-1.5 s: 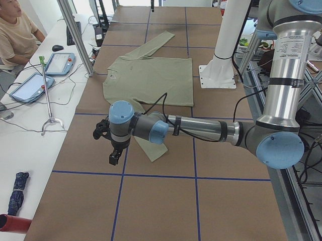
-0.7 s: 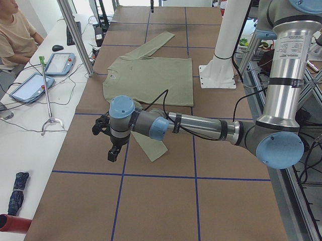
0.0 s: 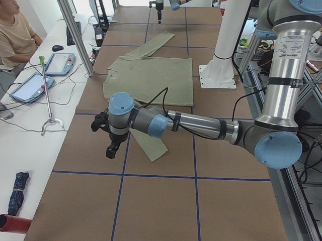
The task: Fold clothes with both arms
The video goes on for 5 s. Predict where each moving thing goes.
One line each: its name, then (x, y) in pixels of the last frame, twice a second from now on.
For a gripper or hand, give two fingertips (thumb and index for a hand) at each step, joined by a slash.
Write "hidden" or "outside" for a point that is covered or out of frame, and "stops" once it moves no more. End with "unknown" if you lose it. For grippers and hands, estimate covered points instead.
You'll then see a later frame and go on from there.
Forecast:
robot's right gripper: (160, 24)/(159, 21) (164, 31)/(164, 28) (164, 32)/(165, 30) (165, 33)/(165, 31) (166, 33)/(166, 33) (165, 32)/(165, 32) (157, 33)/(157, 33) (142, 40)/(142, 40) (131, 42)/(131, 42) (131, 65)/(131, 65) (136, 76)/(136, 76)

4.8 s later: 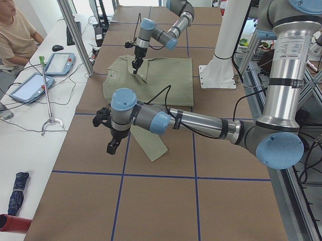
robot's left gripper: (113, 152)/(123, 138) (113, 153)/(123, 138) (113, 153)/(123, 138) (114, 153)/(124, 138) (115, 152)/(125, 137) (120, 147)/(128, 132) (131, 145)/(136, 130) (140, 155)/(144, 141) (144, 161)/(148, 149) (149, 162)/(152, 150) (151, 161)/(154, 151)
robot's right gripper: (134, 73)/(135, 73) (138, 81)/(138, 81) (135, 82)/(135, 82) (134, 83)/(134, 83) (130, 83)/(132, 83) (126, 79)/(131, 78) (122, 61)/(128, 60) (123, 49)/(129, 48) (126, 45)/(130, 44) stops

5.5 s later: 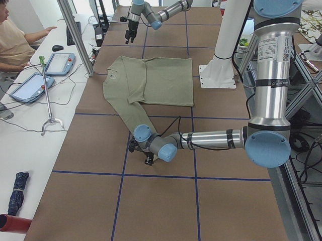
robot's left gripper: (152, 163)/(155, 153) (152, 162)/(155, 153) (153, 158)/(153, 155) (152, 156)/(152, 155) (151, 159)/(153, 152) (151, 160)/(153, 153) (152, 162)/(154, 153) (152, 163)/(155, 154) (152, 159)/(154, 155) (152, 143)/(152, 142) (144, 98)/(145, 97)
robot's right gripper: (127, 44)/(132, 43) (128, 44)/(132, 43) (128, 44)/(132, 43) (128, 44)/(133, 43) (128, 44)/(133, 43) (129, 44)/(133, 43) (129, 44)/(133, 43) (129, 44)/(134, 43) (130, 45)/(134, 44) (130, 45)/(135, 44) (129, 38)/(133, 37)

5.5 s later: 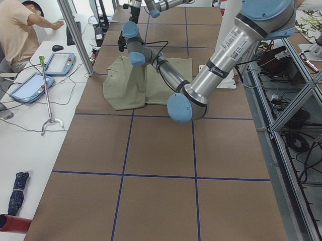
robot's left gripper: (141, 56)/(141, 55) (142, 44)/(142, 43) (143, 47)/(143, 47) (141, 49)/(141, 48) (143, 49)/(142, 40) (145, 58)/(144, 48) (145, 64)/(145, 54) (146, 66)/(146, 55) stops
robot's right gripper: (131, 31)/(135, 30) (132, 27)/(135, 26) (132, 25)/(135, 24) (132, 25)/(135, 24) (134, 30)/(137, 28) (149, 41)/(152, 40) (173, 54)/(176, 52) (186, 59)/(190, 56) (188, 60)/(192, 57) (188, 61)/(192, 59) (189, 60)/(190, 60)

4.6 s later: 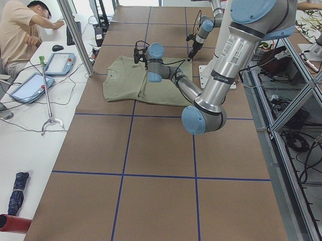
hand on the left: (38, 38)/(40, 42) (40, 38)/(42, 42) (42, 38)/(43, 42) (43, 38)/(45, 42) (43, 38)/(45, 42) (38, 37)/(40, 41) (37, 38)/(40, 41) (39, 39)/(43, 41) (33, 50)/(37, 49) outside outside
hand on the right: (60, 26)/(64, 23) (60, 26)/(64, 23) (60, 26)/(64, 23) (60, 26)/(64, 23) (60, 26)/(64, 23) (60, 26)/(64, 23) outside outside (19, 33)/(23, 37) (24, 36)/(28, 39) (32, 41)/(36, 42)
robot's left gripper: (146, 67)/(146, 56) (146, 67)/(146, 57) (156, 73)/(154, 63) (176, 92)/(173, 83) (187, 105)/(183, 97) (191, 108)/(187, 101) (192, 108)/(189, 102) (192, 107)/(191, 104) (195, 97)/(195, 97) (206, 85)/(205, 85) (194, 81)/(193, 81)
robot's right gripper: (188, 61)/(192, 59) (189, 60)/(190, 60) (190, 59)/(190, 58) (190, 57)/(190, 57) (190, 57)/(190, 57) (190, 57)/(190, 57) (190, 57)/(190, 57) (190, 57)/(190, 57) (190, 56)/(190, 56) (192, 50)/(192, 50) (186, 45)/(186, 45)

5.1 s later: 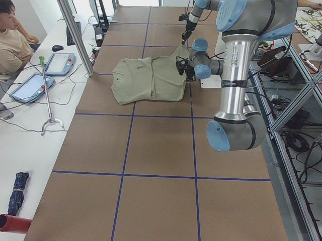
olive long-sleeve shirt: (150, 78) (144, 79) (141, 79) (138, 80) stops
robot's left gripper: (187, 81)/(187, 81) (159, 85)/(159, 85) (141, 86)/(141, 86) (130, 90)/(130, 90) (122, 97)/(122, 97) (121, 99)/(121, 98) (120, 99)/(120, 96) (120, 90)/(120, 84) (122, 82)/(122, 77) (123, 85)/(123, 74) (123, 86)/(123, 74)
robot's right gripper: (183, 44)/(183, 44) (164, 45)/(164, 45) (145, 42)/(145, 42) (133, 47)/(133, 47) (129, 52)/(130, 52) (129, 53)/(129, 53) (127, 54)/(130, 51) (129, 52)/(135, 48) (146, 53)/(151, 50) (153, 57)/(158, 54) (156, 57)/(157, 57)

